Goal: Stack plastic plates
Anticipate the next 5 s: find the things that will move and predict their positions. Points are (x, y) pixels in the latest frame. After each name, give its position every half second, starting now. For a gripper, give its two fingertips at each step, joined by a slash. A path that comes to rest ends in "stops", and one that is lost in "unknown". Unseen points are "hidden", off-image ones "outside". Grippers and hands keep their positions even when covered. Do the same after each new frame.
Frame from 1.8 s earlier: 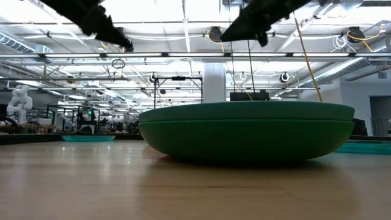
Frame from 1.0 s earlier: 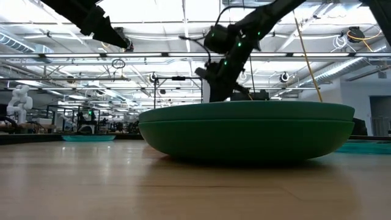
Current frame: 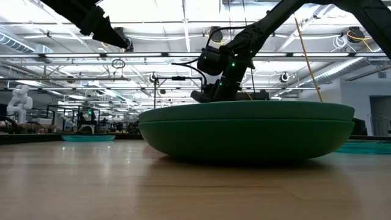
red plastic plate: hidden hidden (177, 130) (197, 119) (217, 107) (225, 104) (226, 107) stops
robot's left gripper: (126, 45)/(128, 47) (126, 46)/(128, 47) (126, 46)/(128, 47) (126, 46)/(128, 47) (126, 45)/(128, 46) (126, 45)/(128, 46) (124, 48)/(128, 48) (119, 89)/(125, 89) (107, 131)/(114, 132) (100, 131)/(107, 132) (104, 130)/(110, 132)
robot's right gripper: (208, 130)/(215, 131) (207, 139)/(211, 140) (199, 119)/(199, 120) (219, 80)/(220, 80) (234, 97)/(235, 97) (235, 97)/(239, 99) (266, 95)/(266, 91) (278, 78)/(278, 78) (281, 49)/(280, 50) stops

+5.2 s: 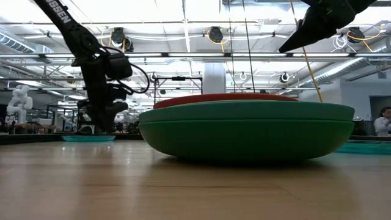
translucent teal plate: (89, 138) (89, 138) (89, 138) (94, 136) (99, 135) (109, 128) (148, 95) (196, 54) (217, 58) (219, 72) hidden
robot's left gripper: (106, 130)/(111, 132) (106, 130)/(112, 132) (102, 141)/(107, 144) (106, 142)/(109, 144) (111, 142)/(111, 142) (123, 119)/(123, 119) (152, 72)/(152, 72) (192, 8)/(192, 8) (215, 30)/(215, 30) (215, 37)/(215, 37) (213, 53)/(214, 50)

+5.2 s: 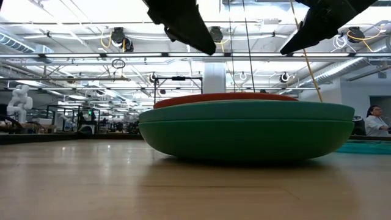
translucent teal plate: (359, 147) (359, 147) (359, 147) (359, 147) (359, 147) (359, 147) (359, 147) (359, 147) (359, 147) (353, 144) (339, 137)
robot's left gripper: (212, 52)/(212, 49) (208, 55)/(207, 54) (187, 85)/(184, 86) (179, 46)/(177, 46) (156, 38)/(155, 37) (146, 31)/(146, 29) (142, 38)/(142, 36) stops
robot's right gripper: (282, 49)/(281, 51) (281, 48)/(281, 52) (279, 74)/(281, 77) (284, 82)/(285, 83) (326, 107)/(322, 107) (297, 116)/(292, 115) (310, 131)/(299, 129) (310, 139)/(299, 138) (314, 147)/(303, 145) (309, 146)/(305, 145) (307, 142)/(306, 142)

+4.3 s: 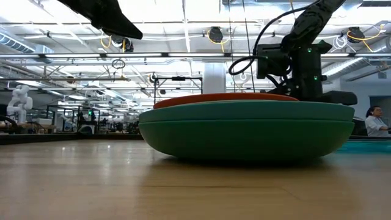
translucent teal plate: (358, 146) (344, 140) (331, 133) (306, 121) (275, 105) (244, 89) hidden hidden hidden hidden hidden
robot's right gripper: (310, 146)/(304, 145) (308, 146)/(307, 145) (300, 128)/(299, 128) (289, 87)/(289, 87) (267, 61)/(267, 61) (243, 66)/(243, 66) (246, 94)/(247, 94) (241, 93)/(243, 96) (248, 94)/(250, 97) (254, 95)/(256, 95) (274, 120)/(278, 118)

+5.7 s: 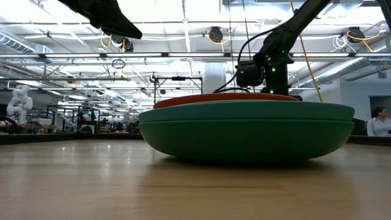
translucent orange plate: hidden hidden hidden hidden hidden (219, 53) (223, 63) (227, 74) (229, 81) hidden hidden
robot's right gripper: (279, 135)/(283, 132) (281, 140)/(282, 139) (279, 135)/(279, 135) (262, 106)/(262, 106) (231, 63)/(231, 63) (239, 6)/(239, 6) (252, 28)/(252, 28) (250, 47)/(250, 47) (249, 49)/(245, 52) (238, 52)/(236, 57) (258, 69)/(255, 71)

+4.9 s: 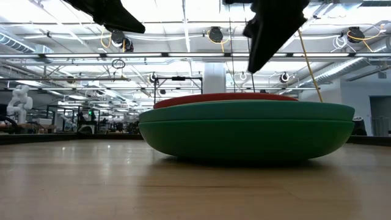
translucent lime green plate: hidden hidden hidden hidden hidden (390, 128) (390, 131) (389, 141) (389, 154) stops
robot's left gripper: (145, 31)/(145, 29) (145, 31)/(145, 29) (147, 26)/(148, 24) (148, 29)/(149, 26) (151, 37)/(152, 34) stops
robot's right gripper: (251, 73)/(248, 75) (321, 52)/(313, 56) (377, 59)/(363, 64) outside outside outside outside outside outside outside outside

